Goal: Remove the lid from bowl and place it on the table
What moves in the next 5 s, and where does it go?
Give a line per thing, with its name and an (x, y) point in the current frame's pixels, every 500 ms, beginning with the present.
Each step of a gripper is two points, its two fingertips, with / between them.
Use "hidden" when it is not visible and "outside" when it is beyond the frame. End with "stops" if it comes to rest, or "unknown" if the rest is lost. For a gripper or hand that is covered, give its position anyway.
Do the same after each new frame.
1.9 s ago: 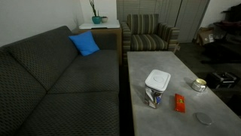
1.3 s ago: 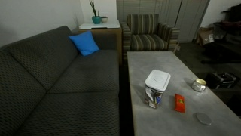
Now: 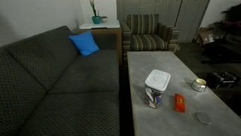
gripper: outside (168, 28)/(155, 28) (162, 29)/(152, 31) (155, 52)/(152, 57) (165, 65)/(162, 71) (163, 67)/(161, 73) (163, 66)/(161, 72) (163, 66)/(161, 72) (163, 66)/(160, 72) (164, 73)/(161, 79) (158, 74)/(156, 78)

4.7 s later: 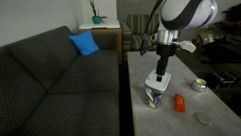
gripper: (162, 75)/(159, 81) (158, 72)/(156, 75) (160, 74)/(160, 74) (159, 76)/(159, 76) (158, 77)/(158, 77) (155, 75)/(155, 75) (156, 76)/(156, 76) (159, 78)/(159, 78) (159, 80)/(159, 80) stops

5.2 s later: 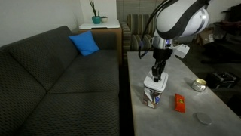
white container lid: (156, 80) (156, 80) (156, 80) (156, 80) (156, 80) (155, 80) (154, 79) (155, 75) (163, 77) (178, 89) (193, 107)
gripper: (158, 79)/(156, 81) (158, 74)/(155, 79) (159, 72)/(156, 79) (159, 72)/(155, 80) (156, 73)/(152, 81) (153, 75)/(151, 79) (153, 75)/(151, 79) (154, 68)/(152, 72) (160, 69)/(159, 73) (172, 79)/(172, 83) (186, 94)/(187, 99)

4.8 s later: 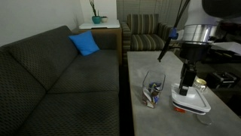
white container lid: (190, 99) (198, 118) (197, 134) (187, 133) (188, 125) (185, 121) (182, 117) (180, 115) (177, 113) (173, 111) (174, 112)
orange candy packet: (180, 103) (180, 103) (180, 103) (180, 103) (180, 103) (178, 102) (177, 100) (177, 99) (177, 98) hidden hidden
gripper: (181, 88)/(182, 93) (190, 105)/(191, 111) (192, 131)/outside (186, 126)/(182, 131) (187, 117)/(182, 122) (184, 115)/(178, 119) (183, 110)/(175, 112) (182, 109)/(174, 111) (179, 107)/(171, 109) (174, 106)/(166, 107) (173, 106)/(165, 108)

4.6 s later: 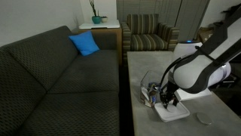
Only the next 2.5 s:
white container lid: (172, 111) (174, 112) (177, 114) (180, 115) (184, 114) (184, 114)
gripper: (174, 106)/(166, 107) (173, 106)/(165, 108) (174, 107)/(166, 109) (183, 110)/(169, 112) (188, 101)/(174, 104) (186, 85)/(172, 89)

